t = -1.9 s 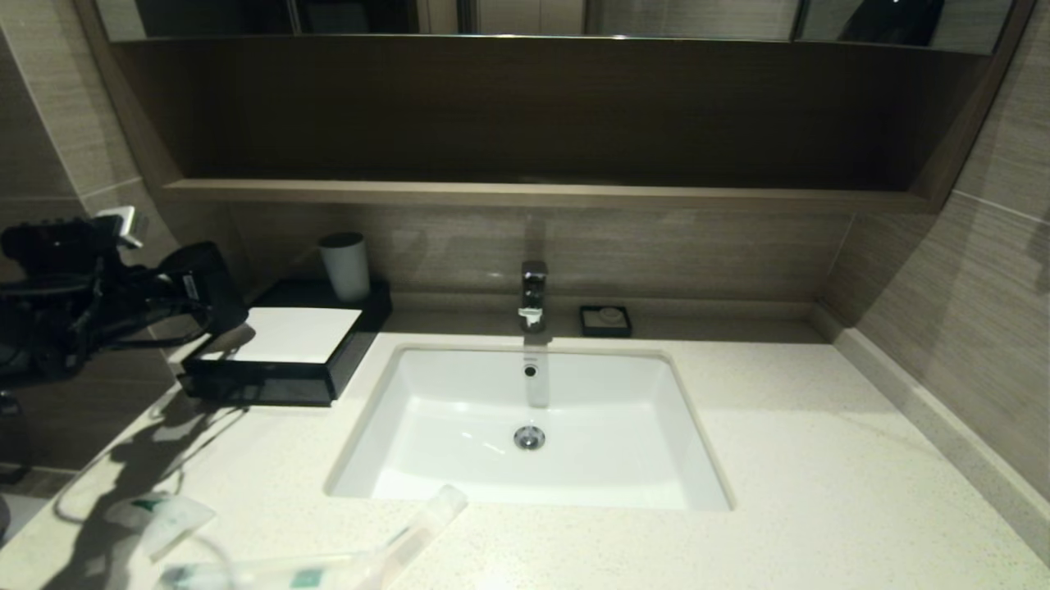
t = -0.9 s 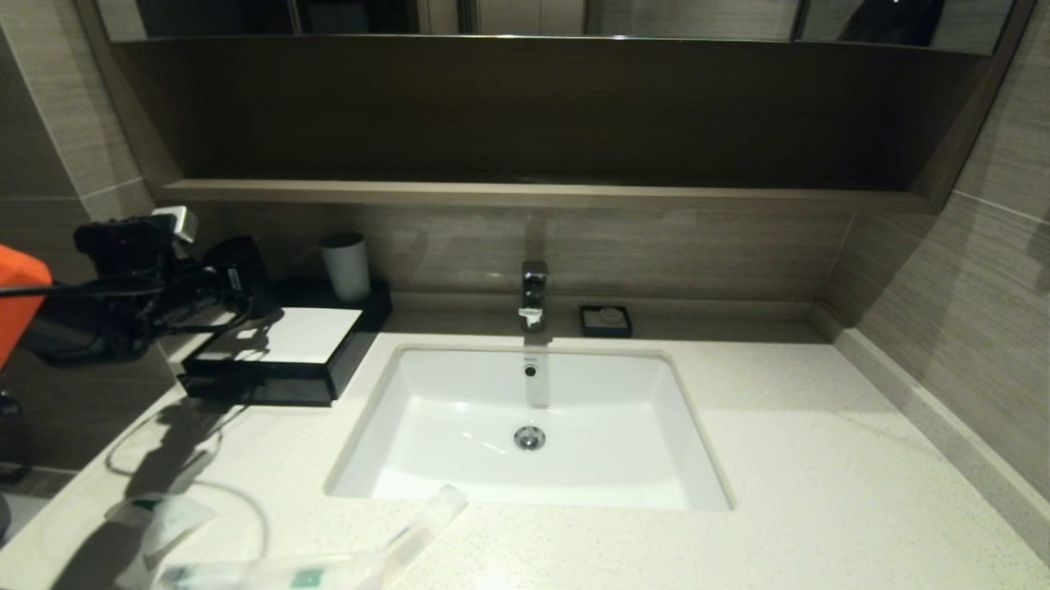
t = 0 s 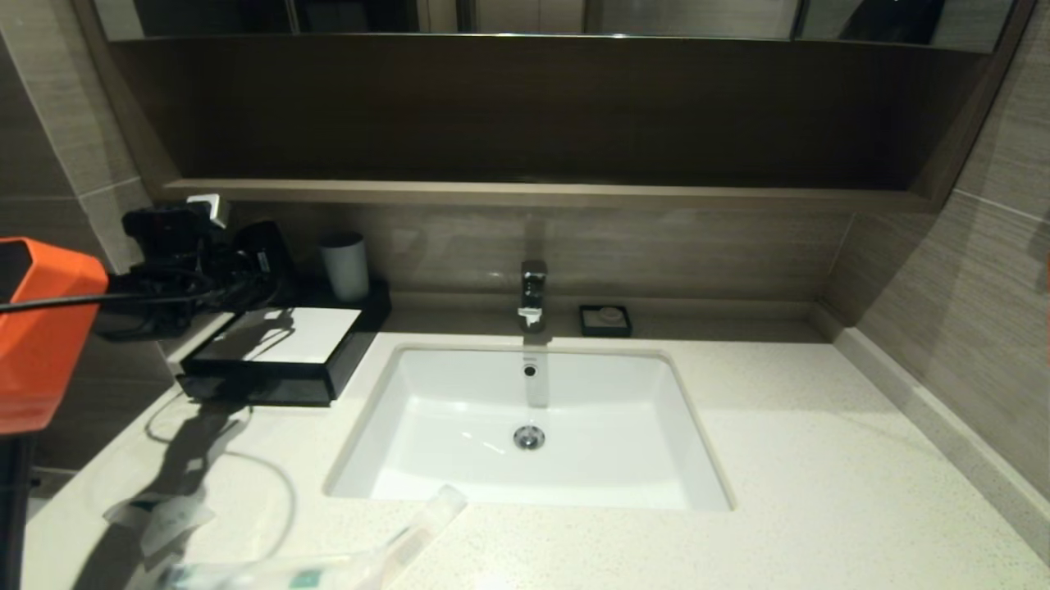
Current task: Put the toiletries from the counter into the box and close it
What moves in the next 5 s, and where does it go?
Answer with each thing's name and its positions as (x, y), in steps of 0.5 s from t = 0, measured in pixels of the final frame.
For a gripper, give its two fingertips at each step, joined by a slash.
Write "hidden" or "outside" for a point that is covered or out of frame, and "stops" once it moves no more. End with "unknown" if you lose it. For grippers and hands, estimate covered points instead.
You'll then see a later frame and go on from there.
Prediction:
robot's left gripper: (268, 236)/(300, 233) (280, 237)/(311, 234) (284, 240)/(314, 237) (277, 244)/(321, 240) (267, 239)/(321, 233) (247, 251)/(307, 246) (215, 270)/(218, 270) (156, 358)/(159, 357) (162, 402)/(165, 402) (213, 359)/(215, 359) (240, 365)/(242, 365)

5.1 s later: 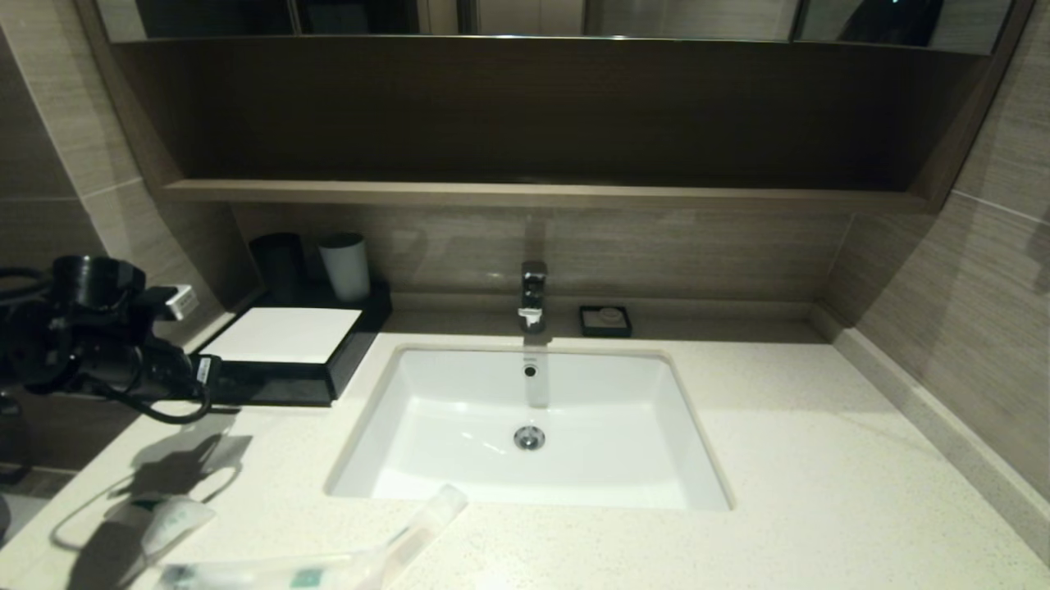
black box drawer: (274, 359) (274, 359) (274, 359) (274, 359) (274, 359) (274, 359) (274, 359) (268, 368) (251, 389) (232, 412) (221, 426)
robot's left gripper: (242, 364)/(243, 364) (257, 365)/(258, 365) (264, 361)/(266, 361) (276, 363)/(277, 363) (280, 362)/(282, 362) (274, 357)/(276, 357) (279, 355)/(281, 355) (279, 364)/(281, 364) (254, 403)/(256, 403) (225, 429)/(226, 430) (212, 424)/(214, 424)

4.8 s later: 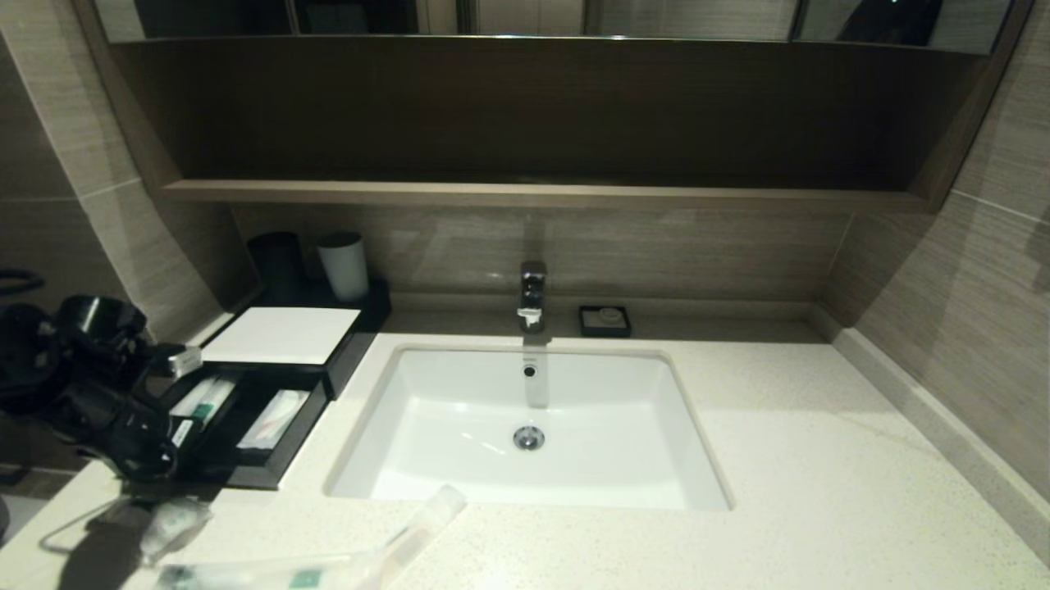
robot's left gripper: (215, 440)/(217, 440) (194, 373)/(197, 373) (105, 458)/(126, 457) (50, 562)/(138, 545) (59, 535)/(160, 519) (92, 523)/(191, 507) (125, 509)/(215, 494) (150, 516)/(201, 509) (177, 515)/(179, 515) (129, 448)/(131, 448) (130, 473)/(173, 470)

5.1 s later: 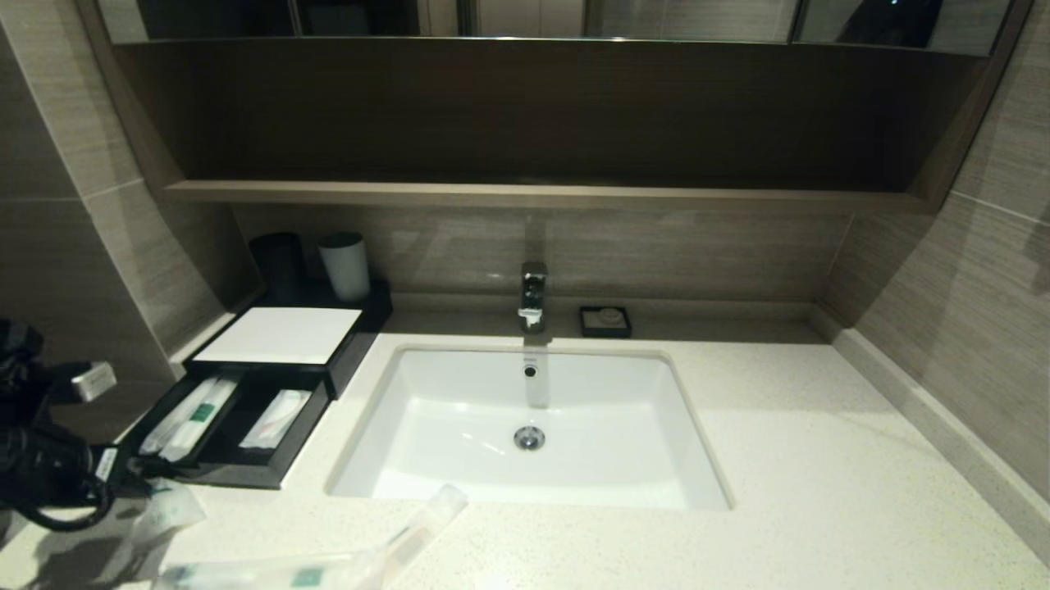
small toiletry packet with green label: (159, 508) (159, 508) (159, 508) (159, 509) (160, 506) (156, 487) (144, 446) (154, 398) (168, 397) (182, 415) (191, 420)
robot's left gripper: (130, 474)/(179, 471) (129, 484)/(204, 477) (140, 487)/(222, 477) (150, 491)/(233, 480) (167, 494)/(226, 487) (195, 490)/(197, 489) (165, 433)/(168, 433) (169, 367)/(172, 367) (200, 396)/(202, 396) (209, 415)/(211, 414) (196, 419)/(227, 416)

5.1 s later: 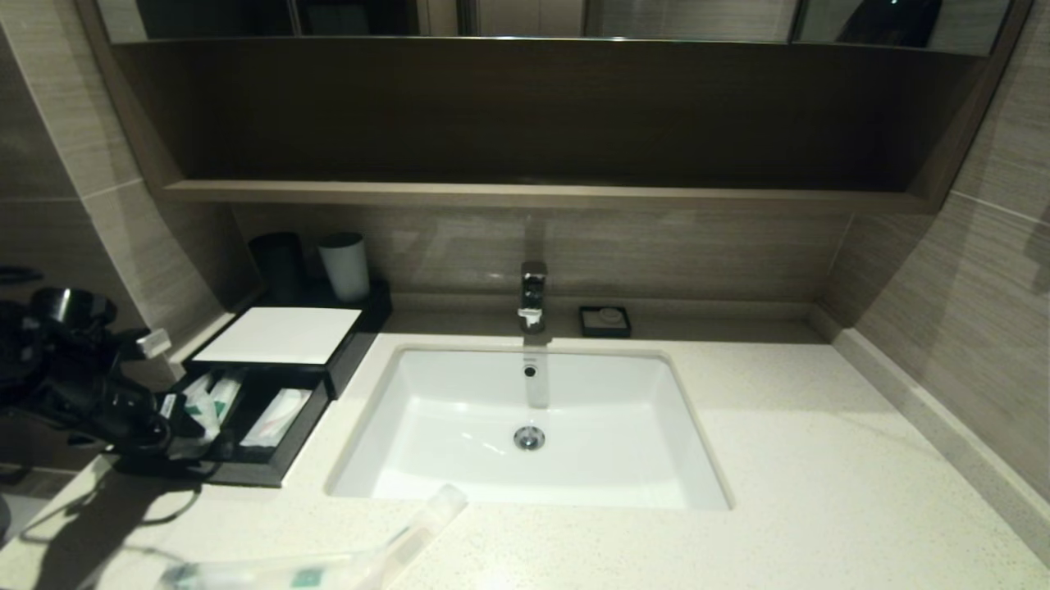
robot's left gripper: (190, 418)/(232, 414) (172, 411)/(237, 405) (173, 381)/(240, 376) (213, 381)/(216, 381) (220, 400)/(222, 400) (216, 409)/(218, 409) (215, 400)/(217, 400) (217, 393)/(219, 393) (208, 380)/(210, 380) (218, 370)/(220, 370) (227, 393)/(229, 393)

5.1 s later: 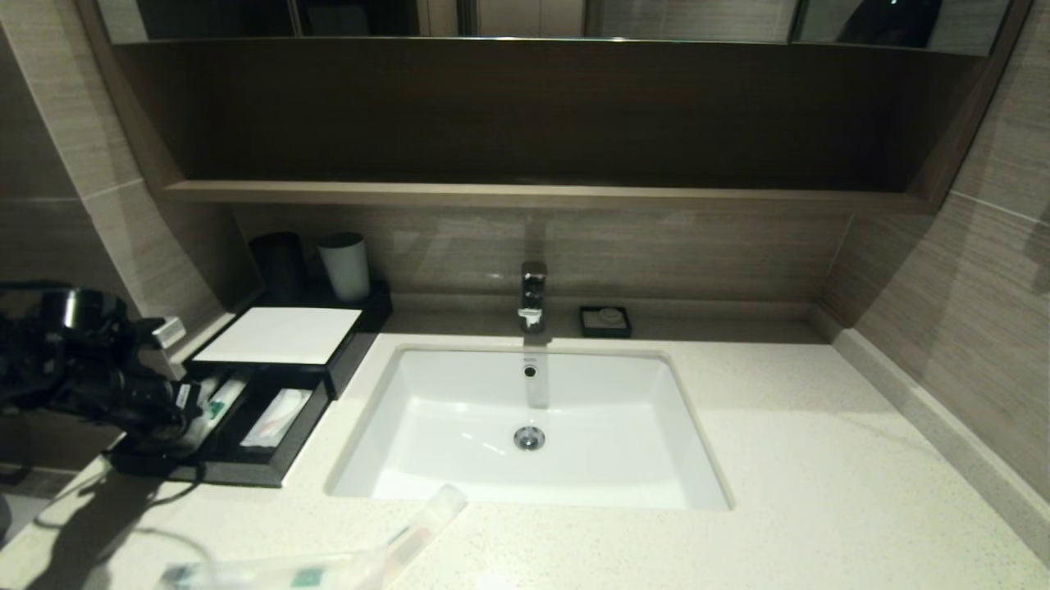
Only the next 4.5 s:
robot's left gripper: (227, 395)/(229, 395) (217, 375)/(219, 375) (208, 382)/(210, 382) (191, 475)/(193, 475) (252, 503)/(254, 503) (231, 557)/(233, 558) outside (219, 584)/(220, 586) (238, 580)/(239, 582) outside

